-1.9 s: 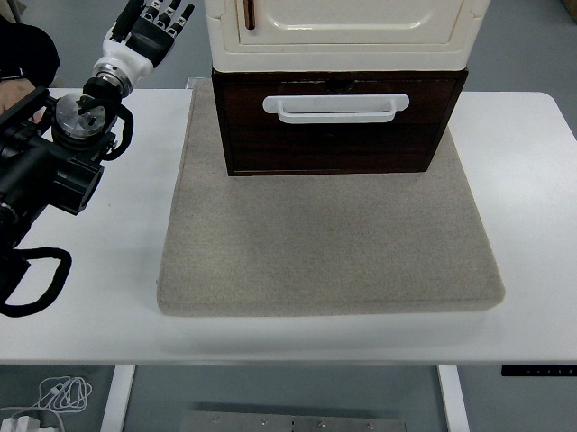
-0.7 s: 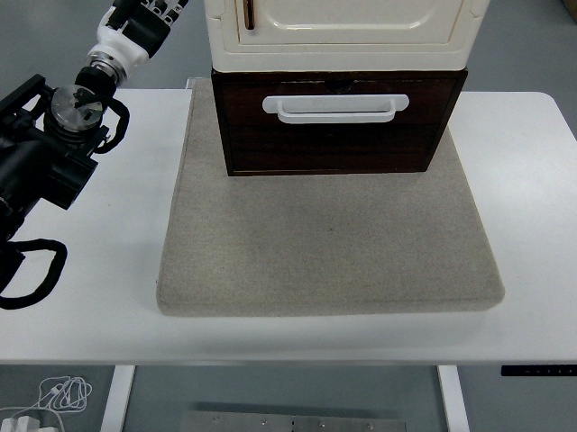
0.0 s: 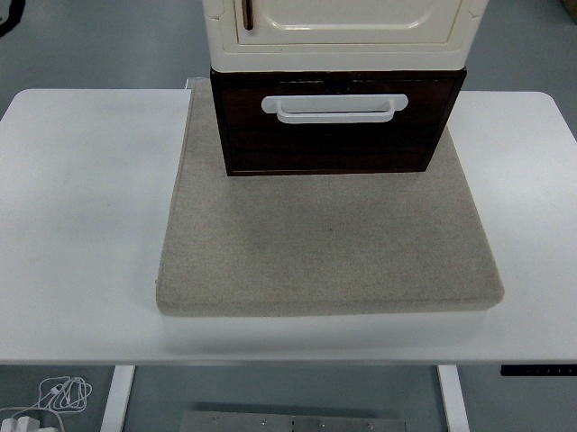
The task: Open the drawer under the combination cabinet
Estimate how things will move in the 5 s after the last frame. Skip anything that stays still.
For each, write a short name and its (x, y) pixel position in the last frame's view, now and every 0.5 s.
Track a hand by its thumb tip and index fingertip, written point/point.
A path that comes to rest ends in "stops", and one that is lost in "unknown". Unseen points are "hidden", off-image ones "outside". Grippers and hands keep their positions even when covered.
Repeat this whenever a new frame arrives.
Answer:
black and white robot hand: outside outside outside outside (356, 109)/(420, 28) (341, 130)/(398, 60) (312, 143)/(363, 82) (297, 151)/(346, 93) (304, 161)/(350, 106) (315, 160)/(358, 104) (323, 162)/(364, 106)

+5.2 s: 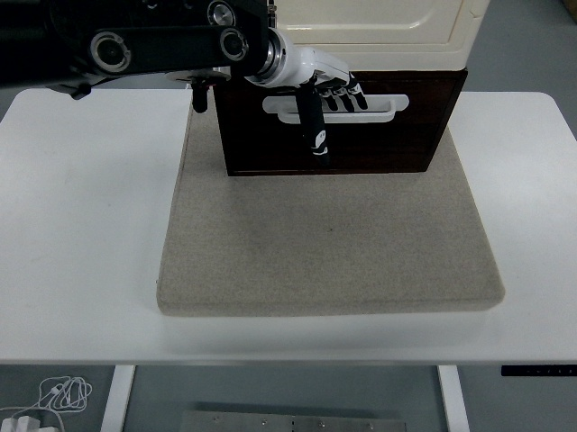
dark wooden drawer with white handle: (337, 104) (337, 105) (338, 106) (339, 109) (339, 111) (340, 112) (341, 114) (341, 116) (342, 120) (343, 123) (343, 124)
black and white robot hand: (325, 164)/(365, 108) (326, 167)/(367, 112) (328, 169)/(369, 116) (331, 174)/(374, 121) (334, 179)/(380, 127) (336, 184)/(384, 132) (337, 185)/(386, 135) (333, 186)/(384, 136) (328, 193)/(383, 144) (328, 203)/(388, 155) (333, 208)/(396, 161)

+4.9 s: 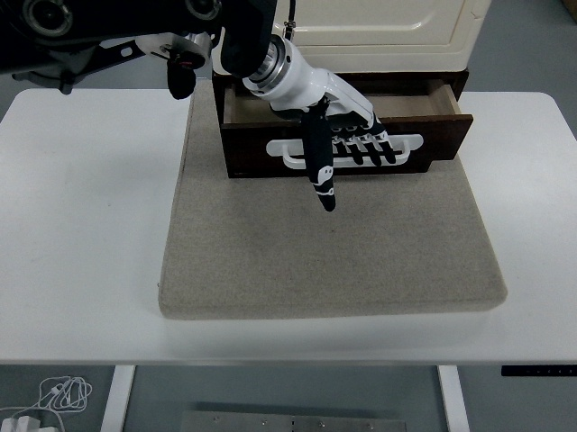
black and white robot hand: (330, 209)/(393, 162) (344, 200)/(407, 151) (349, 192)/(407, 139) (346, 196)/(403, 143) (343, 198)/(400, 147) (342, 204)/(399, 153) (341, 212)/(401, 161) (344, 213)/(406, 164) (362, 200)/(427, 146) outside outside

